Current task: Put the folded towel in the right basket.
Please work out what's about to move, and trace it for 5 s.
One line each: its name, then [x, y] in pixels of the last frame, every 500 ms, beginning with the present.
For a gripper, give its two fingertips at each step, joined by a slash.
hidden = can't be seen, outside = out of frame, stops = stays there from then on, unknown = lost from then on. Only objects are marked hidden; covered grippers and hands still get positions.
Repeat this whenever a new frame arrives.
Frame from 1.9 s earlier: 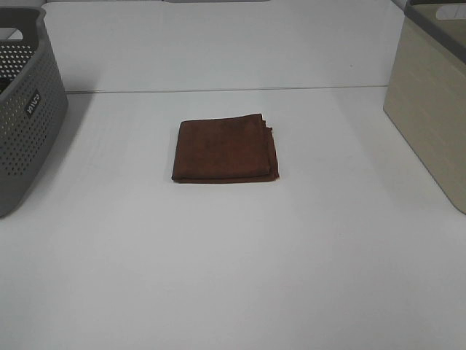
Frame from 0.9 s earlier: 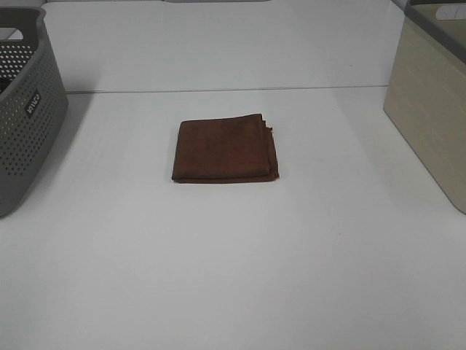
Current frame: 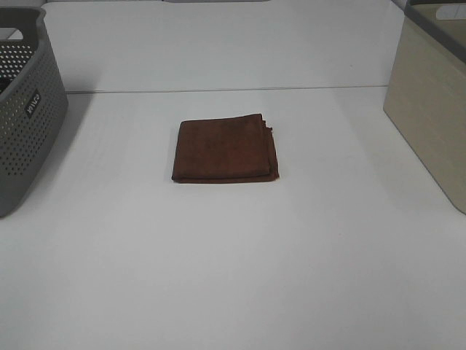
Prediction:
black robot gripper: outside outside outside outside outside outside outside outside [277, 50]/[323, 52] [266, 76]/[308, 82] [259, 112]/[294, 124]

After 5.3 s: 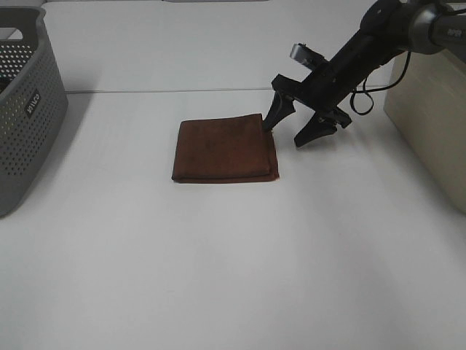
folded brown towel: [225, 149] [225, 149] [223, 149] [229, 134] [265, 63] [352, 15] [435, 23] hidden hidden hidden hidden
black robot gripper: [266, 131]/[297, 146] [252, 138]/[284, 150] [241, 146]/[266, 150] [246, 124]/[256, 121] [276, 37]/[283, 34] outside outside outside outside outside outside

